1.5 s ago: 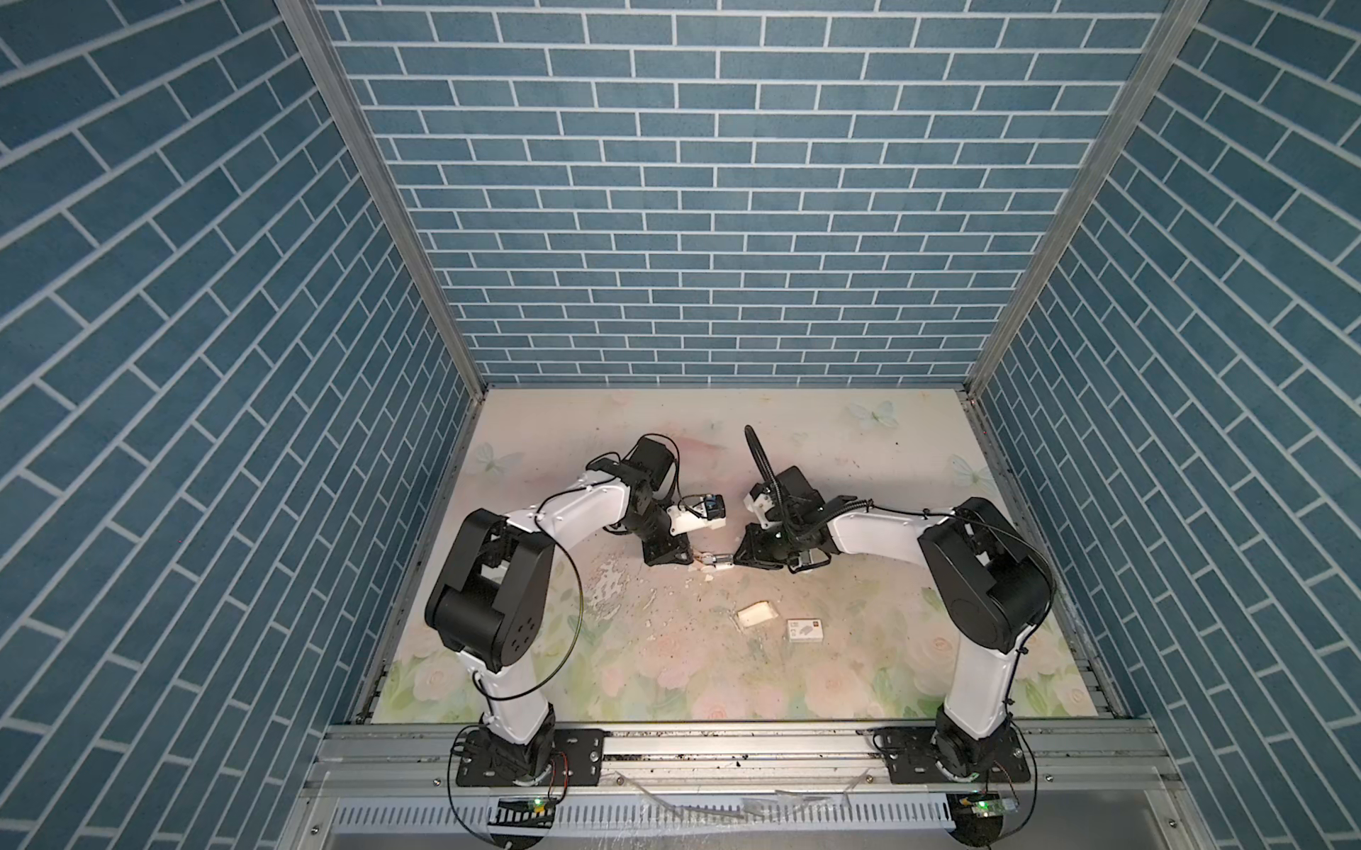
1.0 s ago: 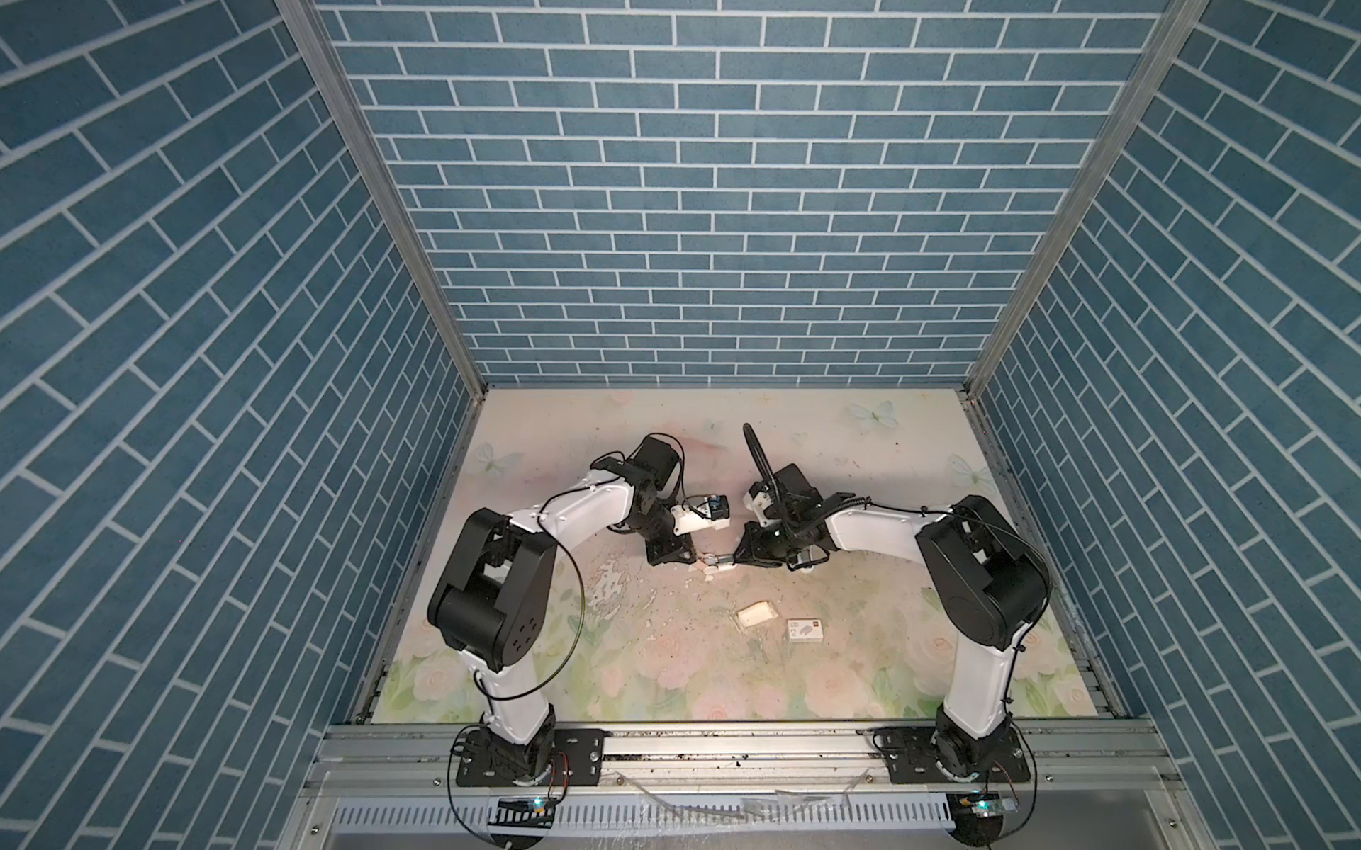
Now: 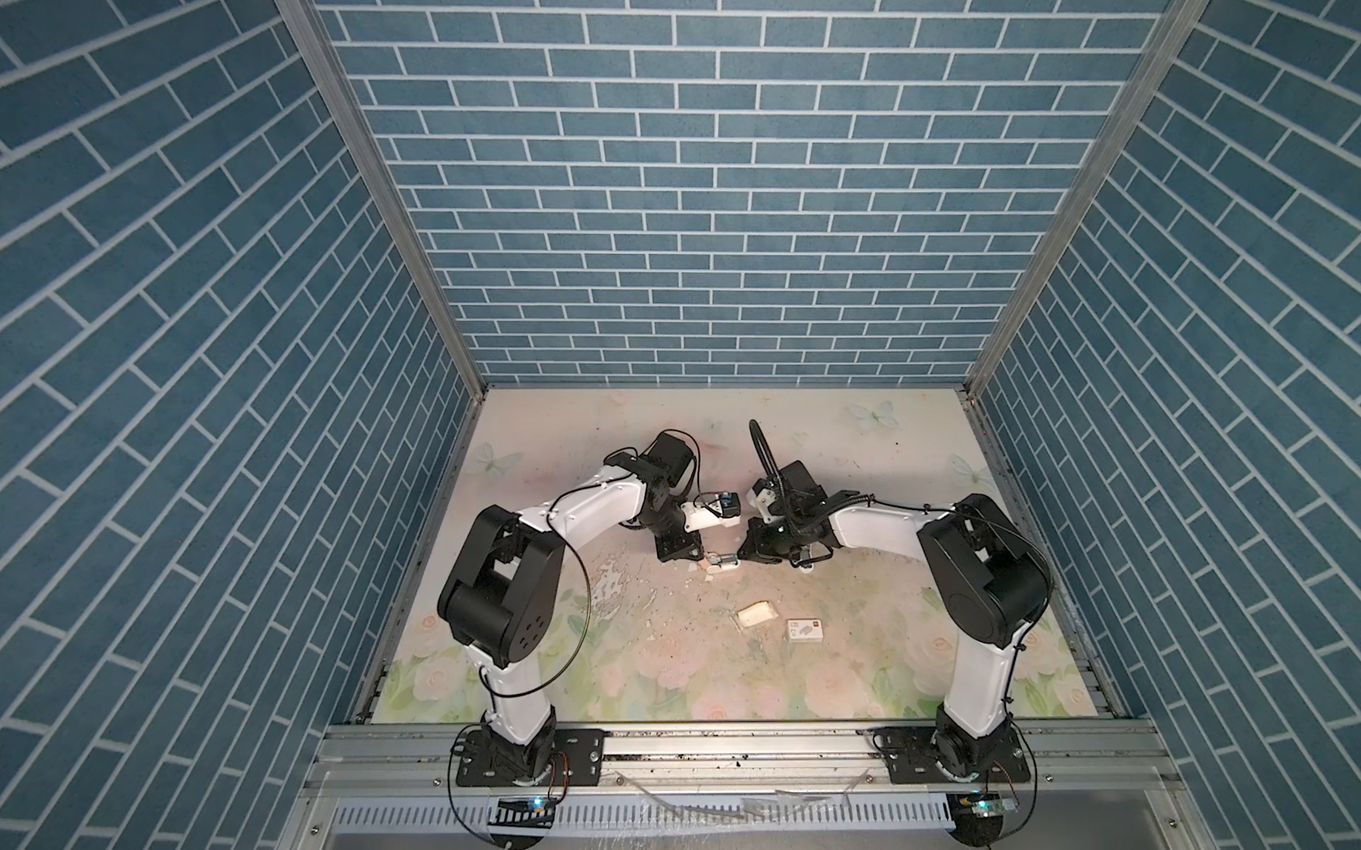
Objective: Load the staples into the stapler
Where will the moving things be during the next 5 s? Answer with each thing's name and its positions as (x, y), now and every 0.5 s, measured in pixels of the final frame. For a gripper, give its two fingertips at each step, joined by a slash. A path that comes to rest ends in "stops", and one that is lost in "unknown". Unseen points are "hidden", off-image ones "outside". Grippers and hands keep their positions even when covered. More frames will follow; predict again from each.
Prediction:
robot's left gripper: (699, 548)/(701, 559) (707, 546)/(709, 556) (715, 544)/(717, 555) (719, 547)/(721, 558) (721, 547)/(723, 558) (730, 550)/(731, 561) stops
robot's right gripper: (737, 557)/(738, 557) (734, 553)/(734, 553) (733, 553)/(734, 553) (738, 552)/(740, 552) (760, 536)/(762, 536) (787, 505)/(789, 506) (842, 513)/(844, 513) (865, 546)/(867, 547) (873, 561)/(876, 561) stops

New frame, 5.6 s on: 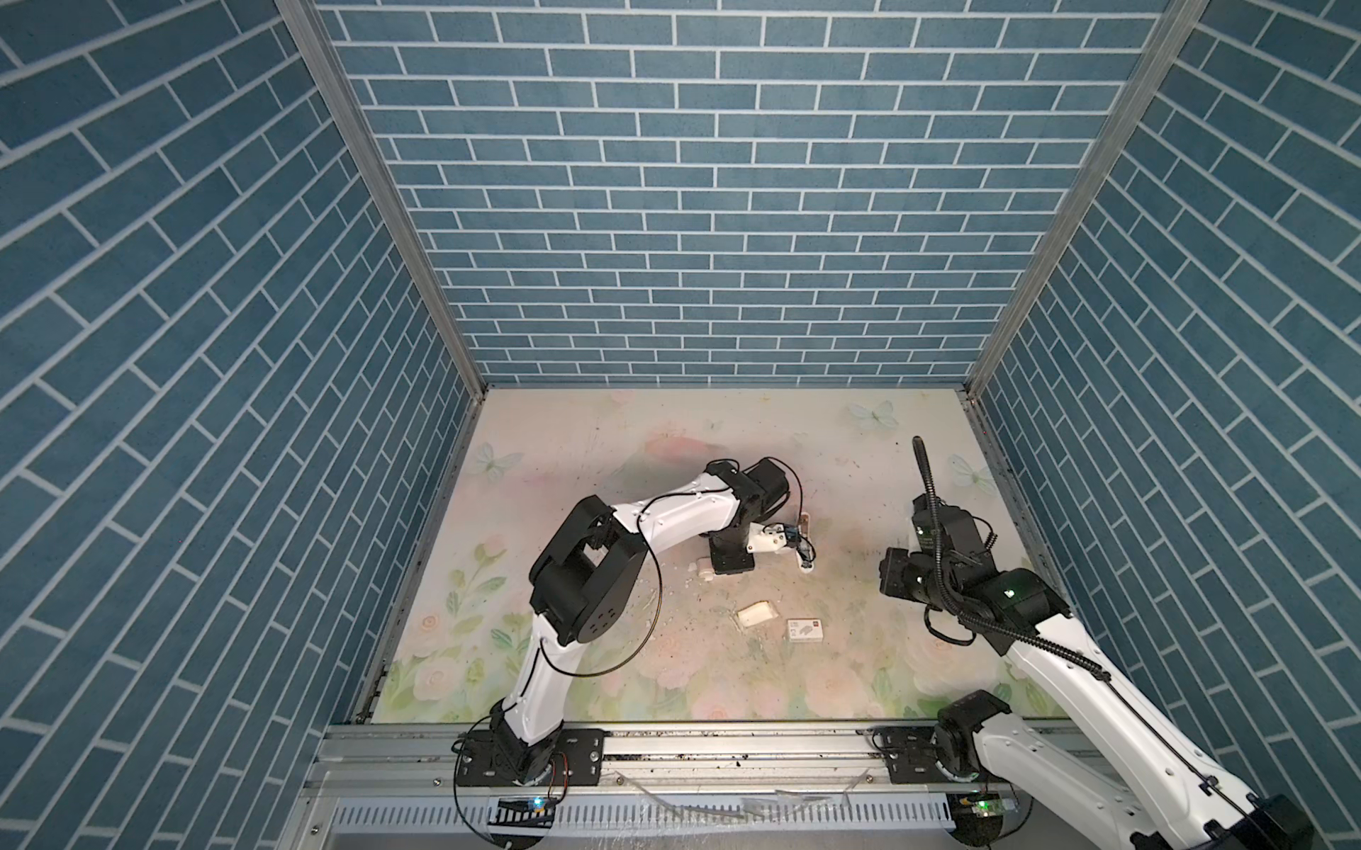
robot's left gripper: (727, 558)/(728, 569) (717, 561)/(720, 579) (716, 551)/(720, 580) (715, 520)/(721, 552) (717, 515)/(725, 547) (719, 518)/(727, 548) (724, 524)/(732, 554) (727, 527)/(736, 556) (737, 523)/(746, 551) stops
robot's right gripper: (882, 566)/(888, 567) (882, 568)/(889, 570) (863, 566)/(875, 569) (811, 561)/(819, 564) (785, 558)/(792, 561) (787, 569)/(794, 573) (800, 566)/(808, 568) (806, 553)/(815, 555) (822, 551)/(835, 556) (823, 537)/(835, 545) (816, 533)/(828, 540)

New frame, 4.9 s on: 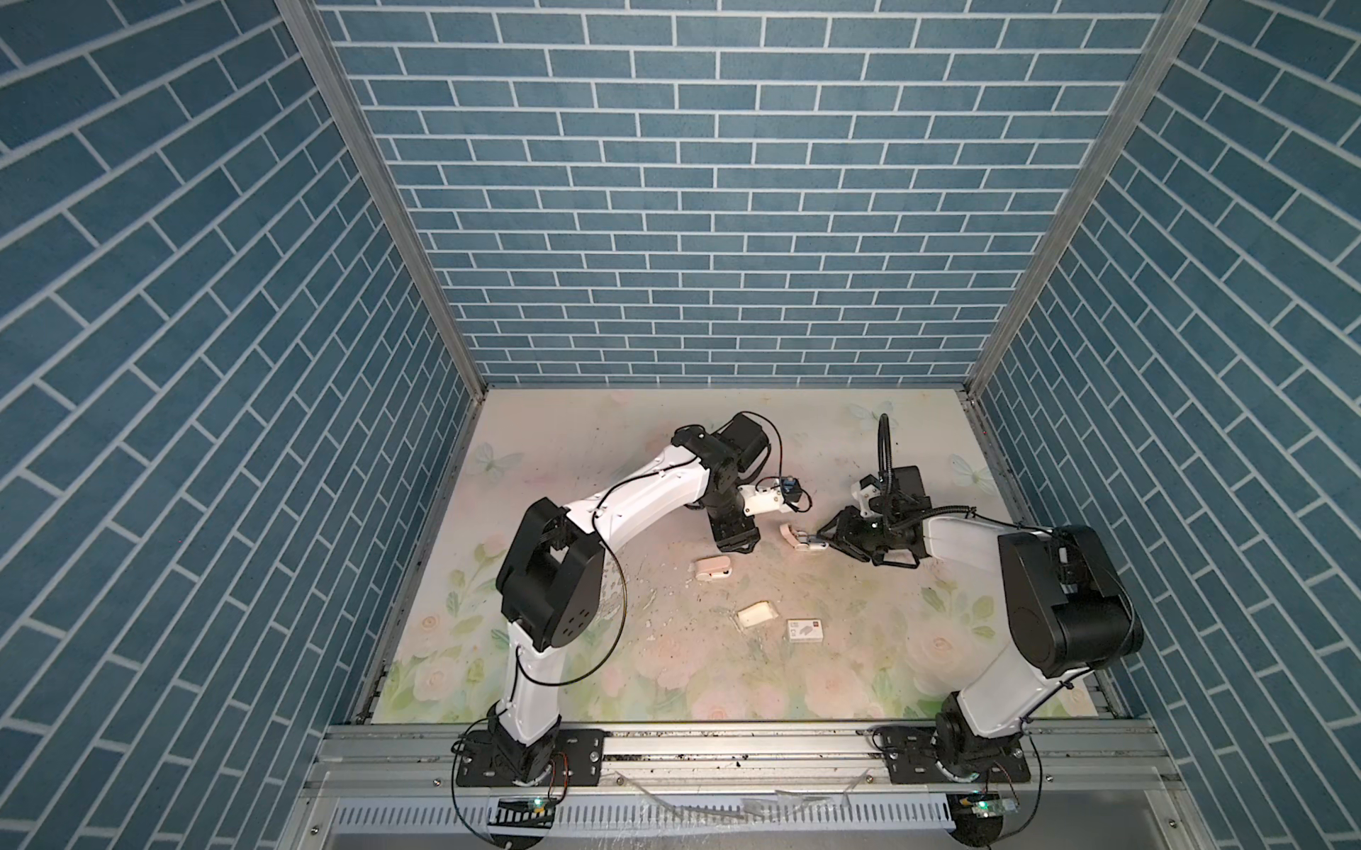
robot's right gripper: (818, 534)/(829, 542) (810, 535)/(821, 541) (800, 537)/(810, 542) (791, 538)/(801, 543) (803, 523)/(814, 528) (821, 536)/(831, 541) (814, 538)/(822, 542) (806, 531)/(813, 535) (800, 532)/(805, 535) stops

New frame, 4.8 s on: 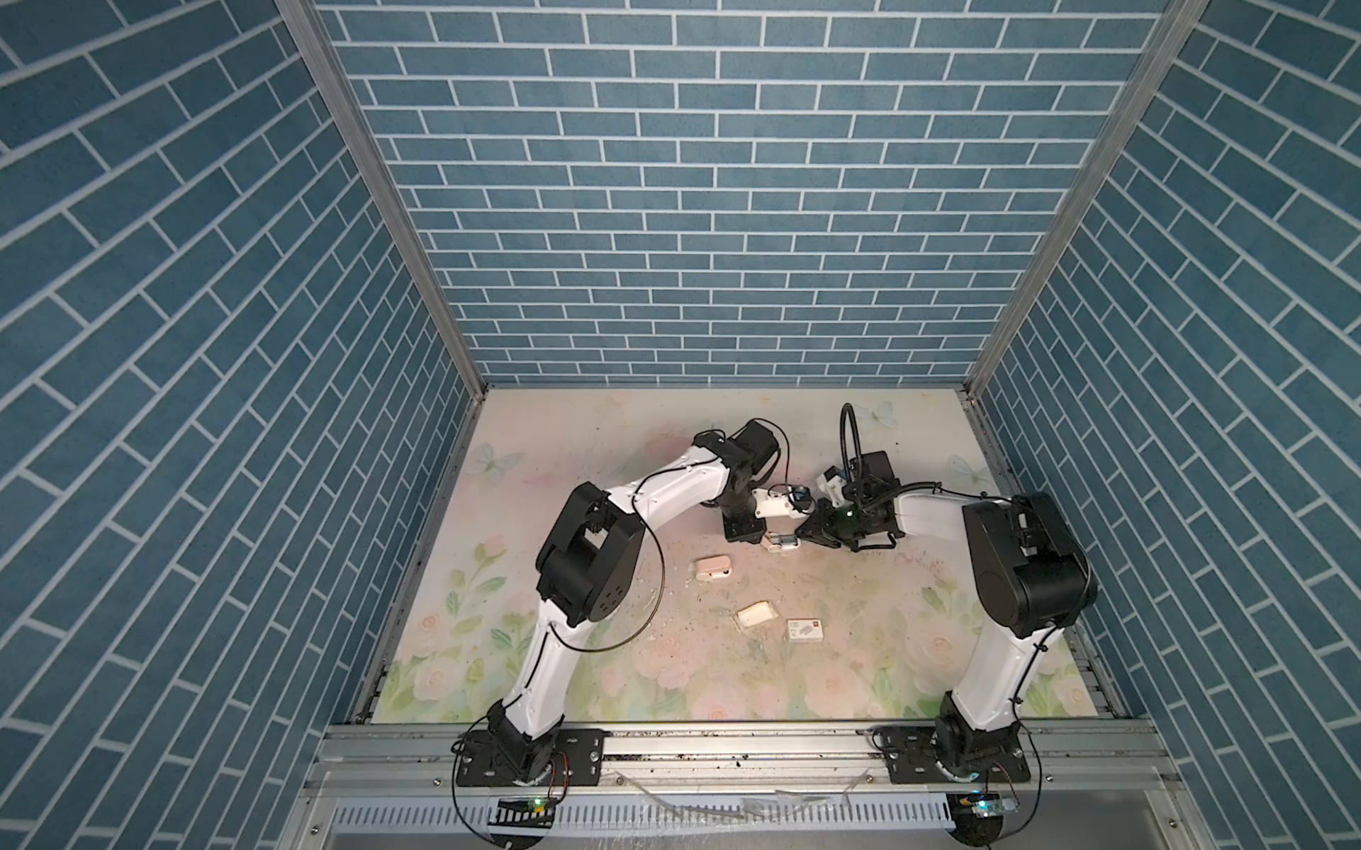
robot's left gripper: (755, 530)/(756, 541) (754, 531)/(756, 542) (753, 531)/(755, 542) (758, 529)/(760, 539) (761, 529)/(763, 539) (770, 527)/(772, 537) (781, 529)/(782, 539) (786, 532)/(788, 542) stops
robot's right gripper: (794, 535)/(796, 536) (795, 539)/(798, 540) (796, 541)/(798, 542) (797, 541)/(798, 541) (797, 541)/(798, 541) (797, 541)/(798, 542) (798, 544)/(799, 545) (803, 547)/(804, 547) (833, 549)/(835, 550) (856, 553)/(858, 554) (869, 577)/(870, 578)

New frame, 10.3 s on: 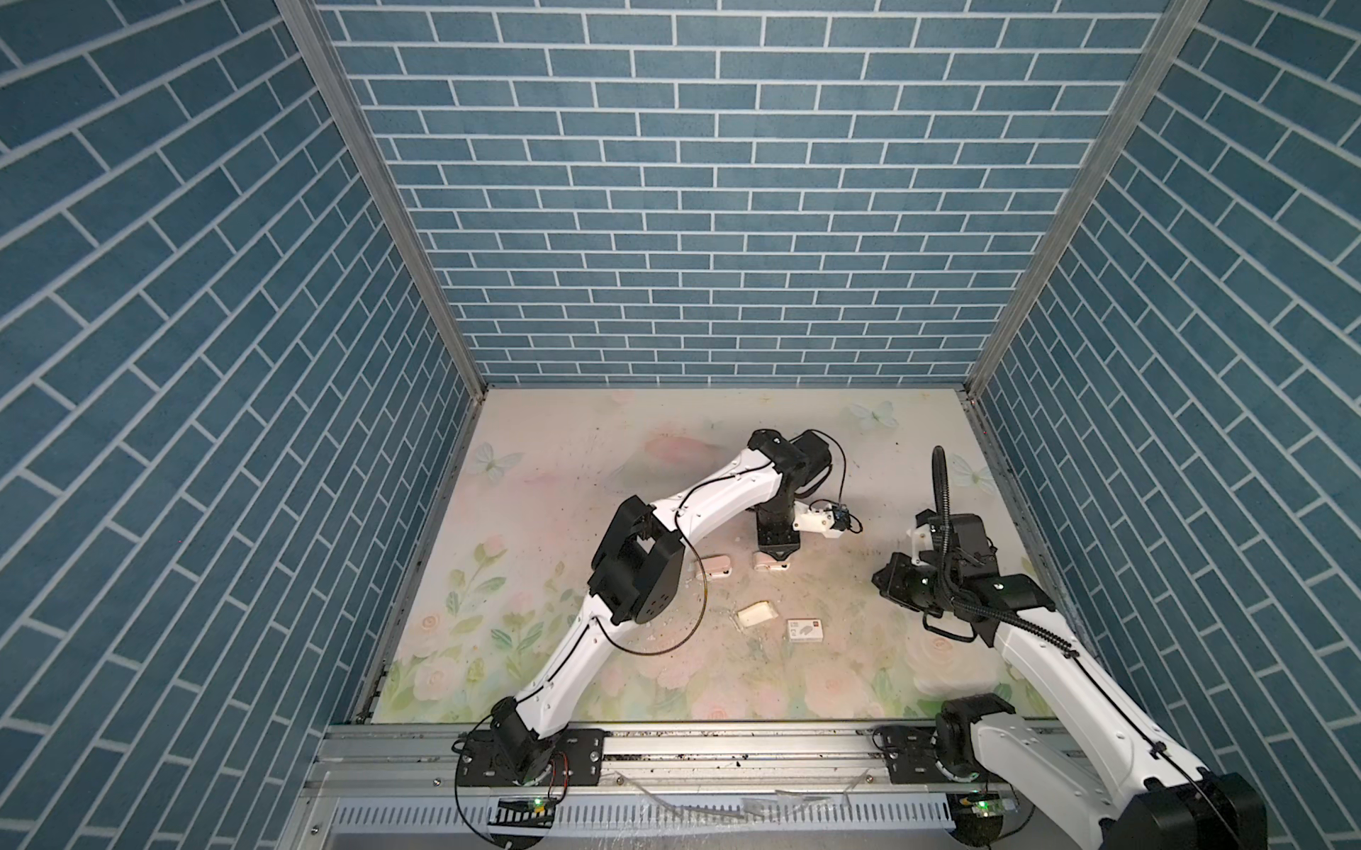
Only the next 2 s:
robot's left gripper: (778, 542)/(780, 559) (732, 499)/(744, 539) (586, 475)/(628, 493) (550, 513)/(597, 518) (547, 514)/(597, 522)
robot's right gripper: (874, 578)/(878, 580) (862, 542)/(908, 559) (903, 500)/(958, 510) (929, 509)/(982, 524) (909, 503)/(959, 512)

